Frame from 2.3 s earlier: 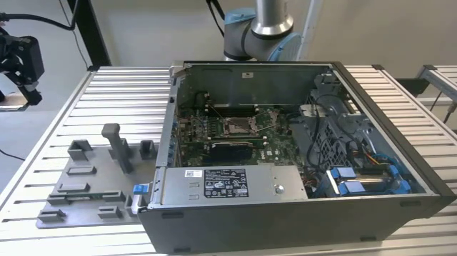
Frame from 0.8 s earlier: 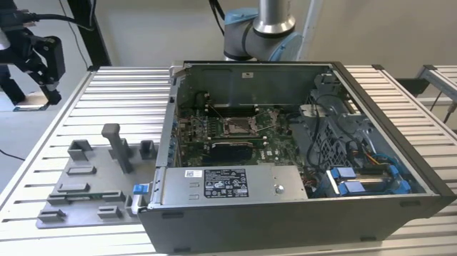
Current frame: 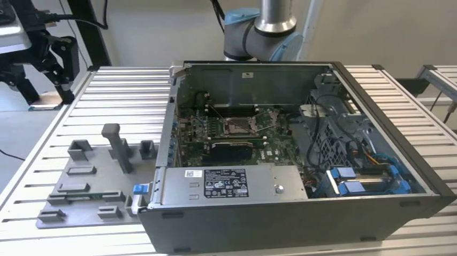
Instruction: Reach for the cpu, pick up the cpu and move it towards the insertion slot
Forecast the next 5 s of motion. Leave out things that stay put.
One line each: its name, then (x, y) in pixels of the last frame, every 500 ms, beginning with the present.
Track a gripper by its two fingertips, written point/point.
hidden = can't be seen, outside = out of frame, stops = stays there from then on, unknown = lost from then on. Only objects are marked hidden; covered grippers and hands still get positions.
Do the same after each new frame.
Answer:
square metallic CPU chip: (47, 101) (56, 101) (64, 101) (73, 100) (81, 100) (90, 100) (99, 100) (108, 100) (118, 99) (128, 99) (138, 99)
gripper: (56, 102)/(56, 102) (64, 102)/(64, 102) (72, 102)/(72, 102) (80, 102)/(80, 102) (89, 102)/(89, 102) (99, 102)/(99, 102) (108, 102)/(108, 102) (117, 102)/(117, 102) (125, 102)/(125, 102) (136, 102)/(136, 102) (146, 102)/(146, 102)

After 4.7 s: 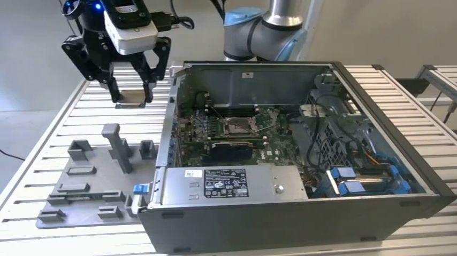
square metallic CPU chip: (131, 99) (143, 98) (153, 98) (162, 98) (171, 98) (181, 97) (191, 97) (202, 97) (215, 96) (229, 95) (242, 95)
gripper: (140, 102)/(140, 102) (150, 102)/(150, 102) (160, 102)/(160, 102) (168, 102)/(168, 102) (177, 102)/(177, 102) (186, 103)/(186, 103) (196, 103)/(196, 103) (208, 103)/(208, 103) (220, 103)/(220, 103) (232, 103)/(232, 103) (245, 103)/(245, 103)

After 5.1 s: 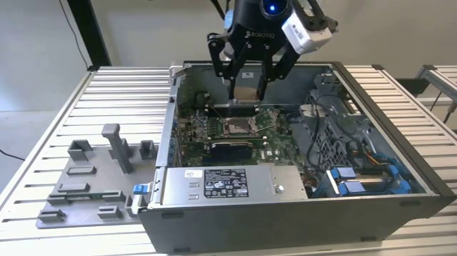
square metallic CPU chip: (245, 95) (249, 94) (254, 94) (255, 93) (254, 91) (253, 90) (252, 90) (252, 91) (252, 89) (250, 86) (249, 83)
gripper: (247, 103)/(247, 103) (256, 103)/(256, 103) (256, 102)/(256, 102) (255, 102)/(255, 102) (255, 99)/(255, 99) (254, 97)/(254, 97) (253, 97)/(253, 97) (252, 97)/(252, 97) (251, 95)/(251, 95) (251, 92)/(251, 92) (249, 90)/(249, 90)

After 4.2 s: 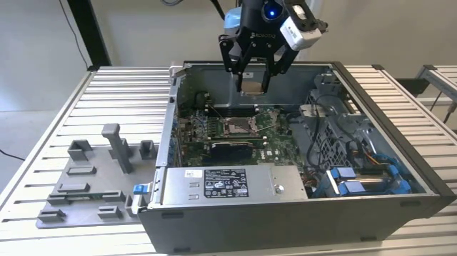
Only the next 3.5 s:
square metallic CPU chip: (251, 88) (250, 85) (248, 82) (247, 79) (246, 75) (245, 73) stops
gripper: (251, 94)/(251, 94) (251, 91)/(251, 91) (248, 89)/(248, 89) (247, 84)/(247, 84) (245, 80)/(245, 80) (245, 76)/(245, 76) stops

